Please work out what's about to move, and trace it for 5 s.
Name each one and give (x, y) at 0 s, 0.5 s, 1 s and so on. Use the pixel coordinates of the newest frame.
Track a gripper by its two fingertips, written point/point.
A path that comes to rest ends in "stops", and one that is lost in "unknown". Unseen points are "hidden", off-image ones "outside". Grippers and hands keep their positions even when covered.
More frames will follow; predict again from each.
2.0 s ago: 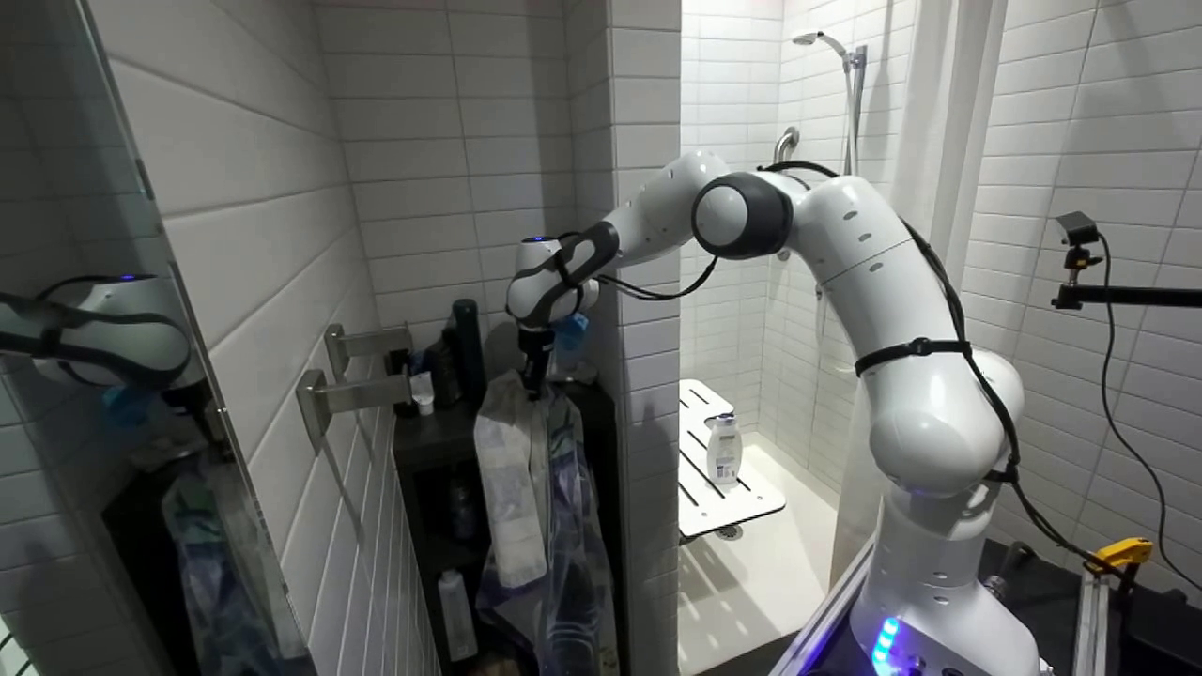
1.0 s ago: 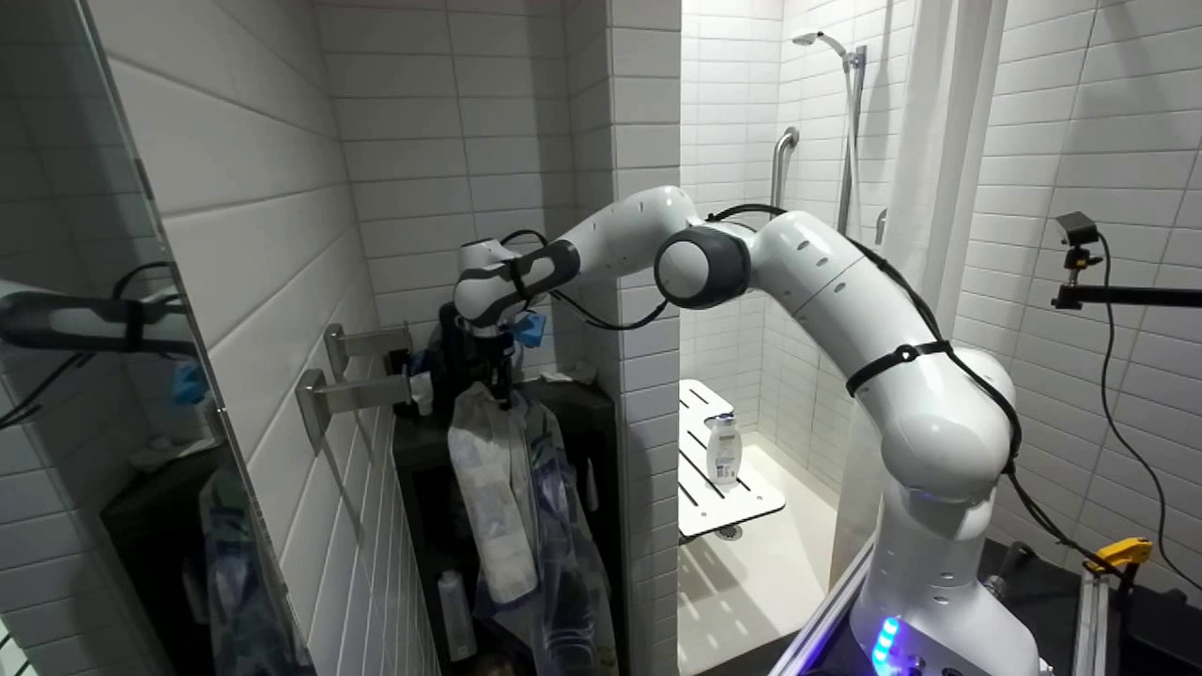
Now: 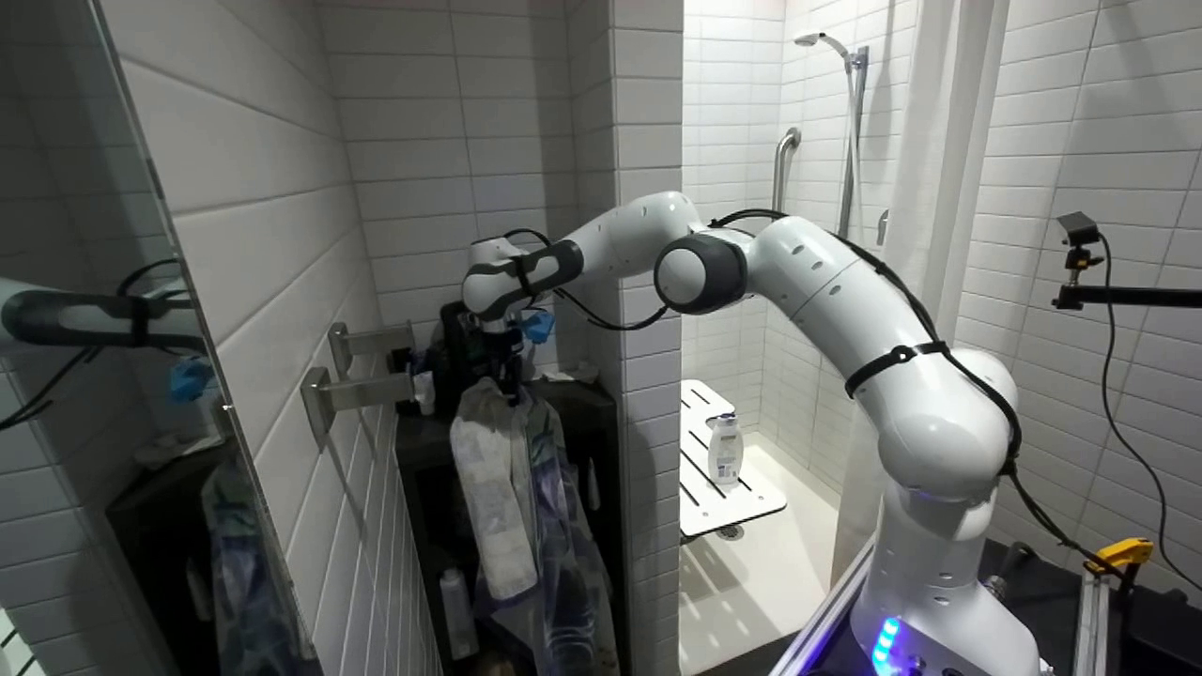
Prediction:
black robot gripper: (511, 406)/(515, 400) (528, 400)/(532, 395) (526, 403)/(530, 397) (517, 407)/(521, 401) (501, 411)/(505, 406) (502, 411)/(505, 405) (508, 407)/(511, 401) (525, 403)/(529, 398) (544, 400)/(548, 394) (550, 400)/(553, 395) (540, 406)/(544, 400)

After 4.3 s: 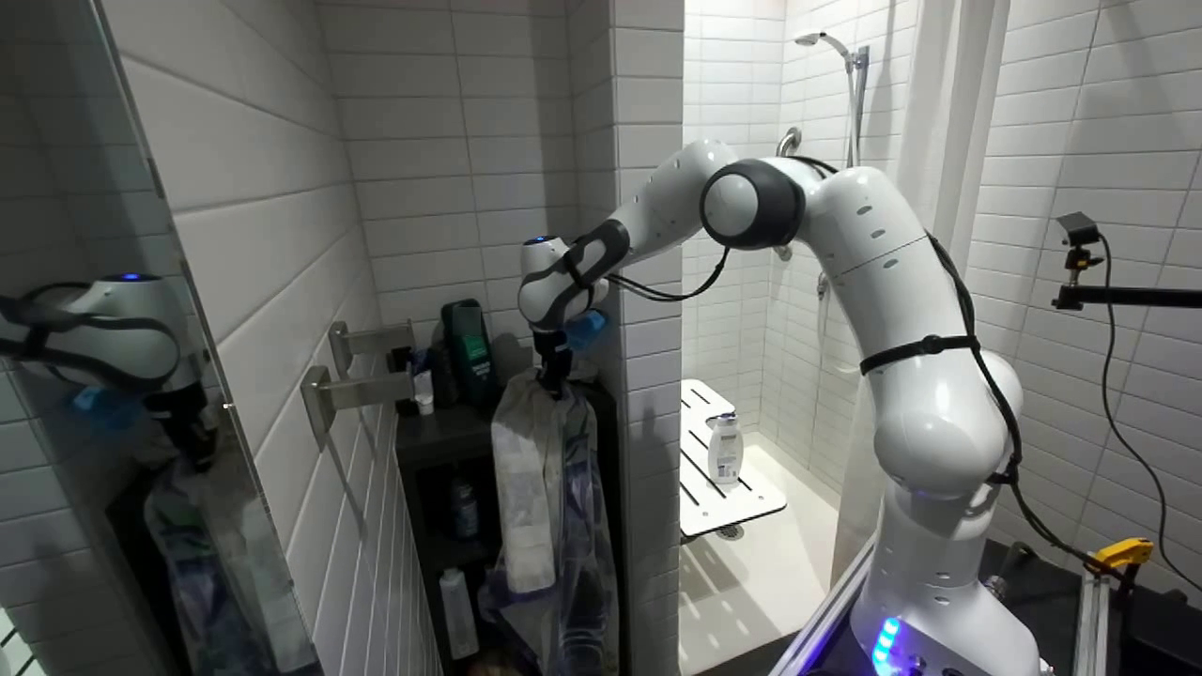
patterned blue and white towel: (556, 545) (551, 547) (546, 550) (541, 553) (537, 560) (533, 561) (532, 558) (530, 543) (533, 525) (538, 521) (539, 517)
black robot gripper: (554, 398)/(558, 392) (544, 403)/(548, 398) (535, 408)/(539, 403) (525, 414)/(529, 408) (516, 425)/(520, 419) (512, 425)/(516, 419) (511, 417)/(515, 411) (511, 395)/(515, 389) (514, 366)/(518, 360) (520, 358)/(524, 352) (521, 350)/(525, 345)

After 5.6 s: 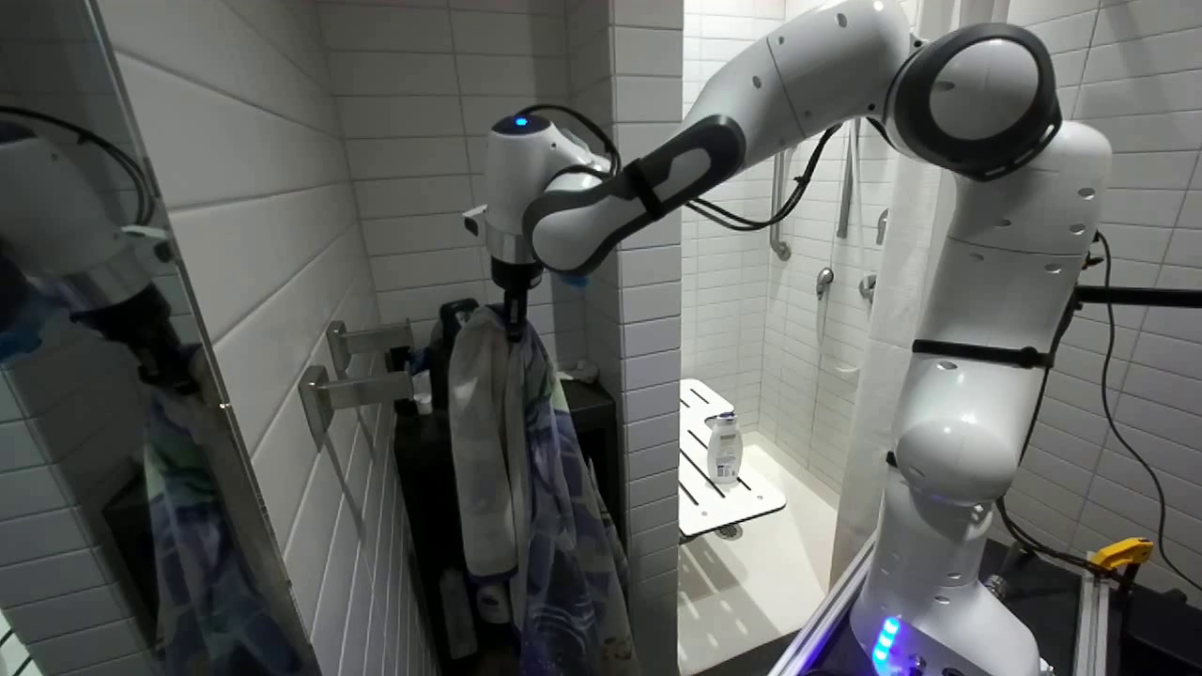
patterned blue and white towel: (533, 513) (518, 461) (522, 432) (521, 419) (479, 450) (478, 447) (472, 472) (463, 484) (468, 494) (512, 621) hidden
black robot gripper: (513, 342)/(516, 336) (500, 248)/(504, 242) (493, 201)/(498, 196) (483, 178)/(489, 174) (458, 201)/(464, 196) (427, 192)/(432, 187) (385, 226)/(391, 220) (371, 245)/(376, 239) (364, 261)/(372, 253) (368, 252)/(363, 264) (368, 242)/(361, 257)

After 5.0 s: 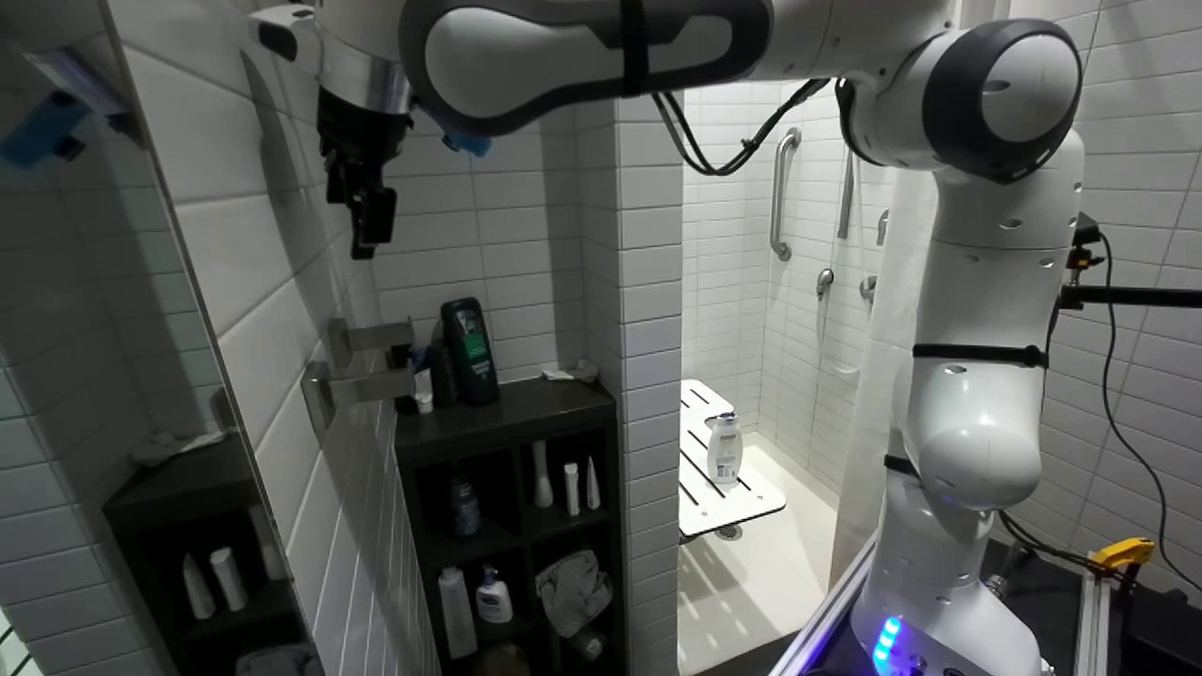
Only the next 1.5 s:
black robot gripper: (368, 242)/(361, 257) (405, 212)/(402, 225) (516, 203)/(520, 218) (555, 294)/(563, 309)

